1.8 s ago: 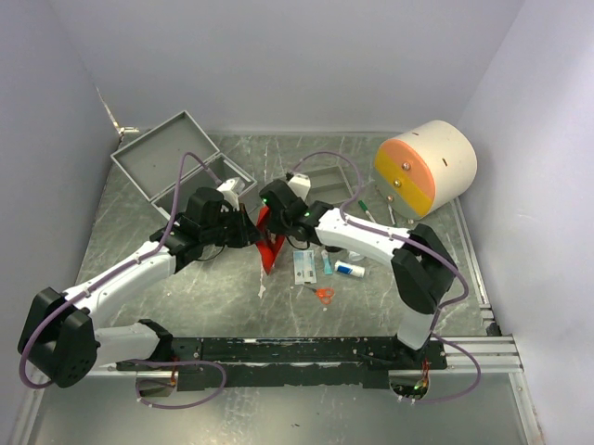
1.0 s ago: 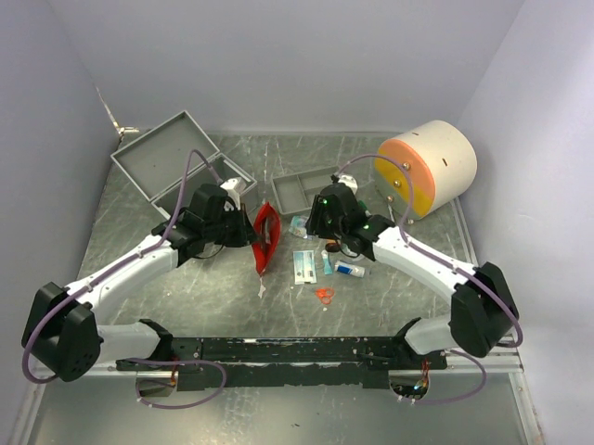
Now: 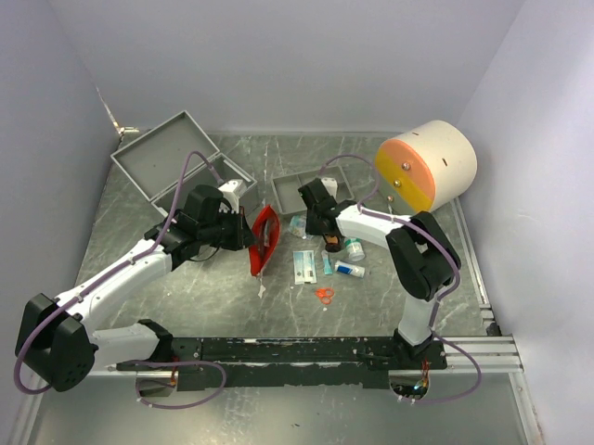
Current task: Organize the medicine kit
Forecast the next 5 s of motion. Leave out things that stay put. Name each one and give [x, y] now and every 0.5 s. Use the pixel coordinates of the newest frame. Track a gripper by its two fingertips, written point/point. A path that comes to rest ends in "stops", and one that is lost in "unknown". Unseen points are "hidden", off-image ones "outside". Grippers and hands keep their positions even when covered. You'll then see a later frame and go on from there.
red zip pouch: [265, 240] [265, 243] [263, 242] [261, 241] [259, 242] [256, 245] [253, 248] [250, 251] [250, 251] [251, 251] [257, 243]
small clear plastic packet: [300, 227] [306, 254] [306, 256] [305, 259] hidden hidden hidden hidden hidden hidden [292, 228]
flat white and blue packet: [304, 267] [304, 267] [303, 270] [302, 273] [300, 276] [296, 279] stops
robot's left gripper: [257, 240]/[257, 240] [258, 242]/[258, 242] [257, 241]/[257, 241] [255, 240]/[255, 240] [255, 240]/[255, 240] [252, 238]/[252, 238] [247, 245]/[247, 245] [245, 247]/[245, 247] [244, 248]/[244, 248] [245, 248]/[245, 248] [250, 242]/[250, 242]
robot's right gripper: [313, 229]/[314, 229] [314, 249]/[320, 249] [301, 243]/[315, 236] [292, 256]/[305, 244] [296, 263]/[308, 262] [287, 260]/[303, 253] [294, 283]/[305, 272] [295, 283]/[303, 273] [292, 277]/[300, 265] [298, 268]/[299, 265] [291, 235]/[294, 234]

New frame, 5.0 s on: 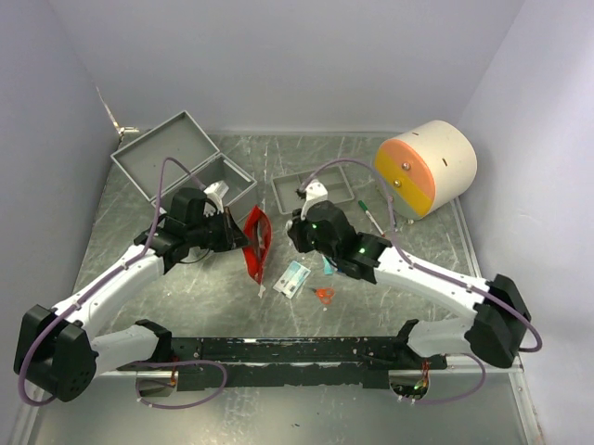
red zip pouch: [257, 243] [262, 243] [264, 243] [266, 241] [269, 239] [269, 239] [269, 242] [269, 243] [269, 244] stops
small clear plastic packet: [292, 228] [268, 221] [267, 232] [269, 239] [270, 246] [271, 250] stops
robot's left gripper: [250, 242]/[250, 242] [256, 240]/[256, 240] [257, 240]/[257, 240] [260, 238]/[260, 238] [261, 236]/[261, 236] [262, 236]/[262, 236] [262, 239]/[262, 239] stops
robot's right gripper: [290, 232]/[293, 231] [264, 215]/[266, 215] [264, 225]/[266, 225] [269, 229]/[271, 230] [268, 243]/[270, 244] [270, 240]/[279, 244] [274, 244]/[278, 245] [272, 249]/[273, 249] [272, 235]/[282, 236] [281, 230]/[298, 231] [279, 226]/[293, 226]

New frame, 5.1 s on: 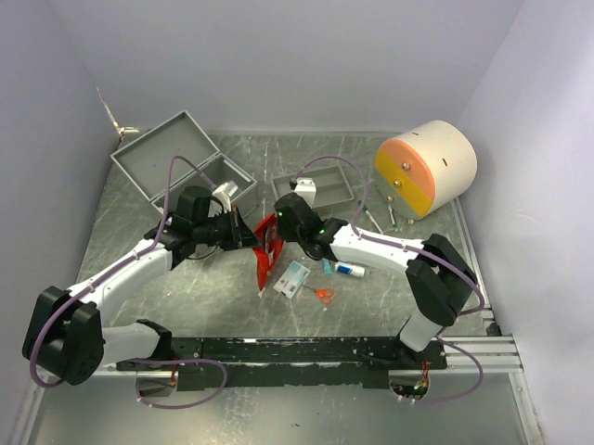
red zip pouch: [268, 249] [269, 248] [267, 247] [260, 248] [252, 250] [250, 249] [248, 248] [248, 248] [248, 248] [250, 248] [254, 251]
small clear plastic packet: [271, 252] [271, 253] [269, 254] [262, 255] [253, 256] [251, 255] [250, 254] [250, 254] [250, 254] [250, 254] hidden
flat white and blue packet: [291, 279] [291, 279] [291, 279] [291, 279] [291, 278] [292, 271] [294, 266] [294, 263] [294, 262] [289, 259] [278, 255]
robot's left gripper: [261, 243]/[261, 243] [263, 244]/[263, 244] [260, 244]/[260, 244] [252, 244]/[252, 244] [244, 247]/[244, 247] [242, 246]/[242, 246] [238, 243]/[238, 243] [239, 246]/[239, 246] [239, 246]/[239, 246] [243, 246]/[243, 246] [261, 248]/[261, 248]
robot's right gripper: [279, 226]/[292, 226] [273, 227]/[281, 227] [271, 222]/[287, 222] [298, 248]/[313, 252] [286, 267]/[296, 268] [285, 248]/[295, 244] [285, 252]/[296, 252] [284, 259]/[293, 259] [290, 258]/[292, 258] [292, 251]/[293, 251] [281, 225]/[282, 225]

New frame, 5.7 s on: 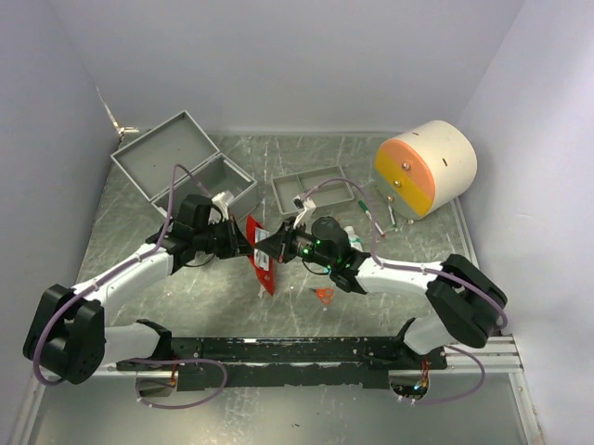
robot's right gripper: [256, 244]/[257, 244] [245, 244]/[245, 244] [250, 244]/[251, 244] [253, 237]/[257, 236] [255, 238]/[264, 238] [261, 243]/[266, 242] [267, 255]/[268, 255] [262, 242]/[267, 241] [267, 246]/[270, 245] [267, 243]/[274, 242] [268, 235]/[275, 233]

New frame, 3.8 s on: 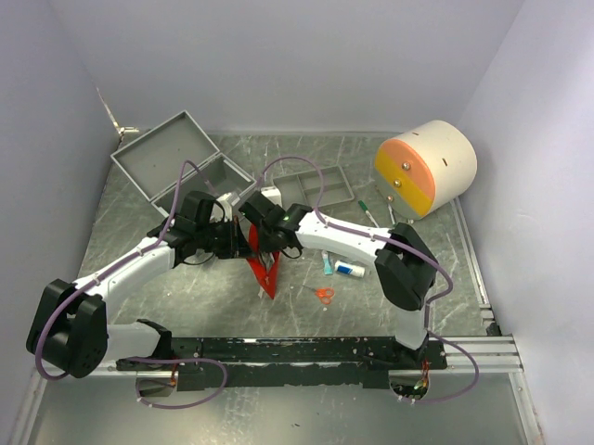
narrow teal sachet: [327, 262] [327, 262] [327, 262] [327, 262] [327, 262] [326, 262] [320, 256] [305, 231] [293, 234] [280, 239] [270, 243]
robot's right gripper: [266, 247]/[270, 246] [267, 244]/[273, 243] [266, 244]/[273, 243] [288, 229]/[298, 228] [321, 252]/[330, 252] [323, 258]/[329, 258] [320, 256]/[323, 256] [304, 227]/[306, 227] [269, 232]/[272, 232] [268, 235]/[273, 235] [270, 232]/[278, 232]

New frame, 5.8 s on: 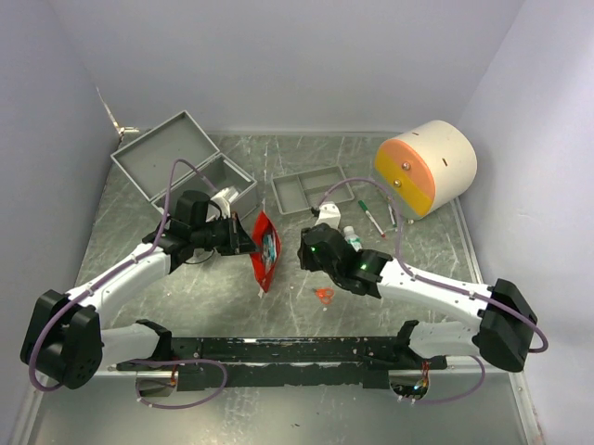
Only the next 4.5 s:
robot's right gripper: [299, 252]/[307, 251] [298, 272]/[316, 268] [313, 286]/[335, 282] [313, 289]/[329, 286] [317, 284]/[323, 284] [323, 282]/[333, 282] [320, 289]/[332, 287] [312, 299]/[324, 295] [314, 300]/[323, 298] [317, 302]/[324, 300]

